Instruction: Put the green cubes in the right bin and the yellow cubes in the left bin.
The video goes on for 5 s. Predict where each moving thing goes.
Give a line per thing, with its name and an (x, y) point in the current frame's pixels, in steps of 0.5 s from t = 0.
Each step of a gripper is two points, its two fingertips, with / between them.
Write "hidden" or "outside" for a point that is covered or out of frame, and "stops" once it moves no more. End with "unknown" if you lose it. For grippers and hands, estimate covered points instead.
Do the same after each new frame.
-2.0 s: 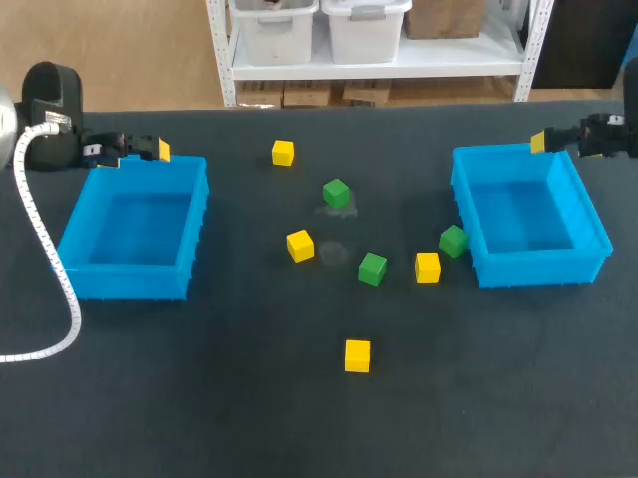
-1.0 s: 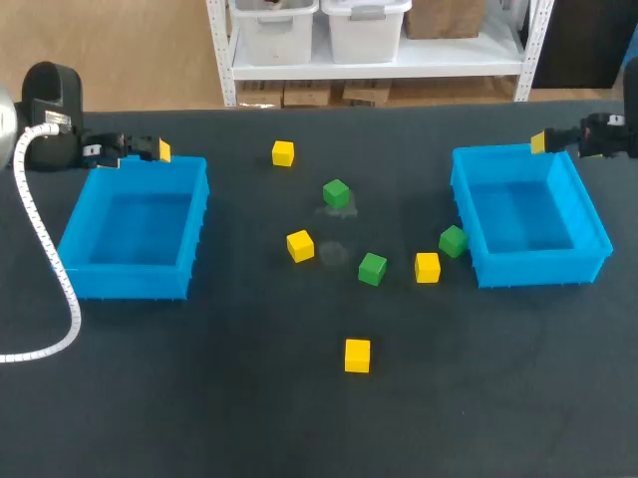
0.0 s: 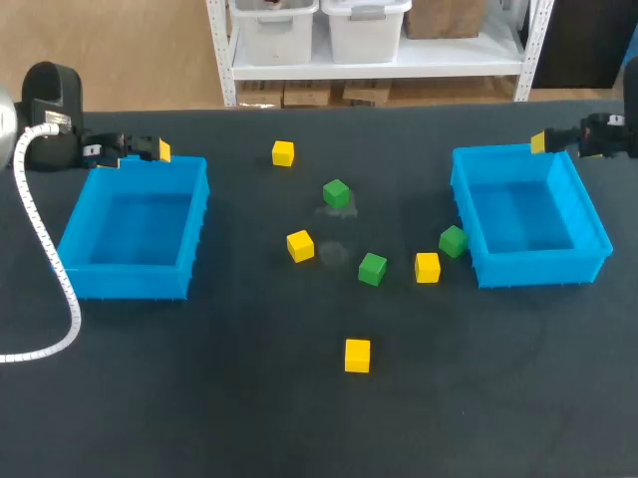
green cube: (336, 193) (336, 193) (336, 193) (336, 193) (336, 193) (336, 193) (337, 196) (377, 152) (455, 135) (493, 156) (494, 184)
robot's right gripper: (535, 148)/(580, 151) (521, 140)/(565, 138) (439, 119)/(488, 107) (366, 142)/(415, 123) (332, 179)/(378, 157) (322, 200)/(365, 179) (325, 203)/(347, 192) (349, 153)/(365, 146) (446, 131)/(465, 126) (483, 173)/(512, 168) (435, 174)/(489, 157)

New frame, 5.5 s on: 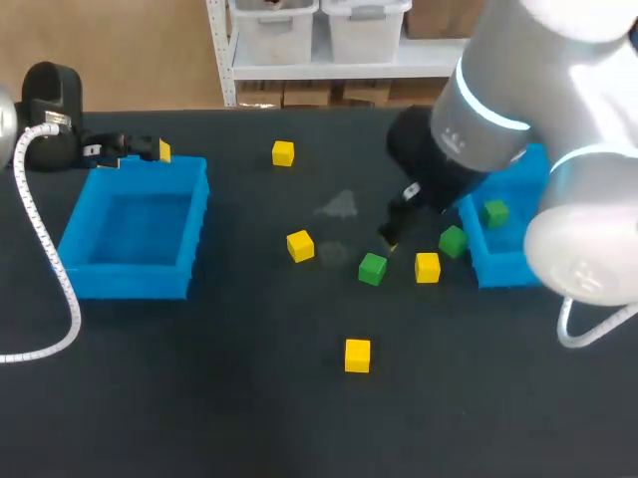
green cube: (372, 269) (372, 269) (373, 269) (380, 247) (433, 207) (497, 164) (523, 195) (533, 207) stops
robot's right gripper: (393, 239)/(438, 206) (352, 282)/(389, 245) (359, 287)/(392, 257) (376, 260)/(389, 248) (410, 178)/(427, 170) (486, 168)/(506, 164) (504, 187)/(533, 183) (470, 163)/(520, 135) (458, 185)/(487, 140) (459, 205)/(461, 153) (453, 224)/(447, 174)

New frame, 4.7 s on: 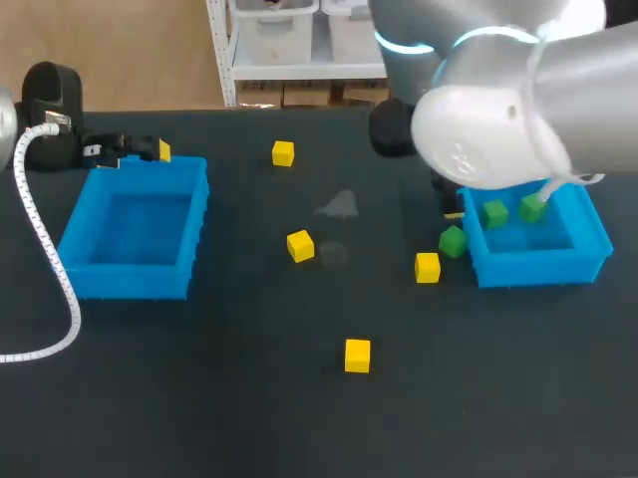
robot's right gripper: (456, 212)/(452, 161) (449, 233)/(443, 183) (446, 252)/(440, 202) (451, 256)/(446, 208) (455, 261)/(450, 214) (456, 263)/(451, 215) (457, 258)/(453, 224) (458, 251)/(456, 227) (432, 227)/(432, 203) (435, 170)/(444, 146) (494, 161)/(515, 145)

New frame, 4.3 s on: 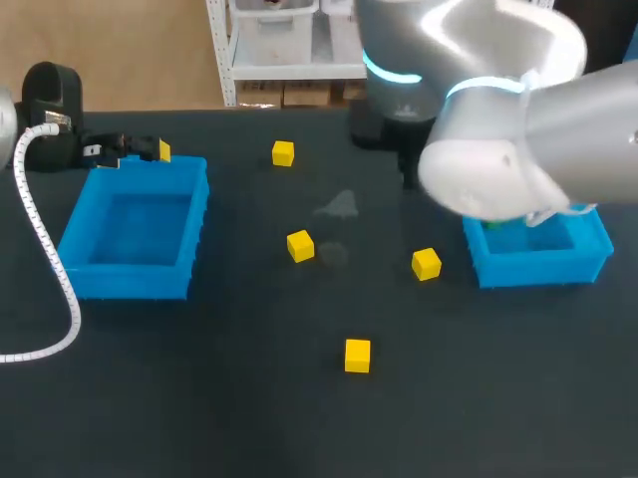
green cube: (494, 213) (494, 213) (494, 213) (493, 213) (490, 214) (481, 215) stops
green cube: hidden hidden hidden (542, 177) (513, 204) (508, 212) stops
robot's left gripper: (119, 163)/(165, 158) (119, 163)/(165, 158) (119, 163)/(165, 158) (119, 163)/(165, 158) (119, 163)/(165, 158) (119, 163)/(165, 158) (133, 162)/(179, 162) (202, 152)/(242, 172) (252, 178)/(277, 210) (271, 200)/(297, 230) (284, 223)/(309, 253)
robot's right gripper: (420, 186)/(424, 161) (472, 158)/(488, 138) (509, 174)/(532, 164) (538, 177)/(557, 168) (529, 175)/(562, 158) (531, 177)/(568, 158) stops

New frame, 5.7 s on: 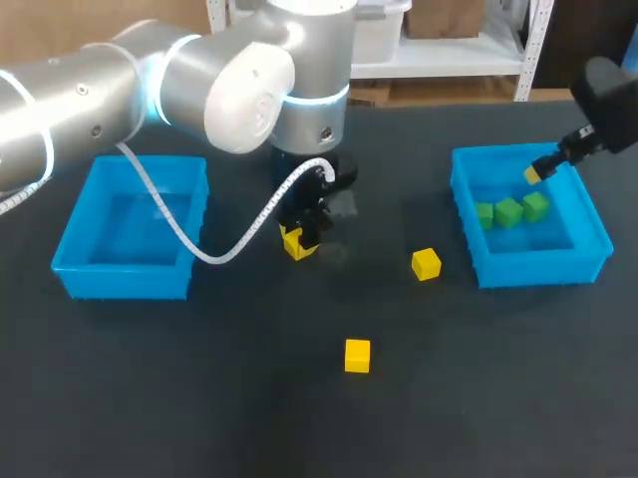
yellow cube: (299, 244) (280, 188) (206, 139) (185, 201) (168, 252) stops
robot's left gripper: (289, 241)/(303, 255) (272, 188)/(284, 198) (197, 143)/(214, 148) (148, 187)/(167, 189) (126, 211)/(170, 215) (214, 187)/(256, 210) (319, 176)/(345, 214) (373, 192)/(397, 228) (401, 205)/(425, 243) (408, 222)/(432, 262) (401, 236)/(431, 276)

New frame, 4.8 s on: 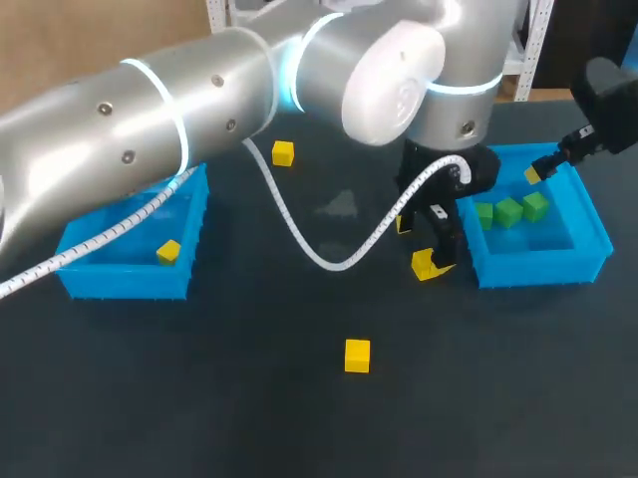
yellow cube: (427, 264) (427, 264) (427, 264) (410, 249) (355, 204) (231, 159) (158, 206) (113, 274) stops
robot's left gripper: (404, 232)/(433, 272) (397, 235)/(426, 275) (402, 236)/(431, 276) (413, 242)/(425, 257) (355, 181)/(368, 192) (219, 151)/(237, 159) (147, 199)/(167, 204) (139, 196)/(185, 209) (198, 157)/(246, 177) (234, 143)/(281, 159) (258, 134)/(303, 150)

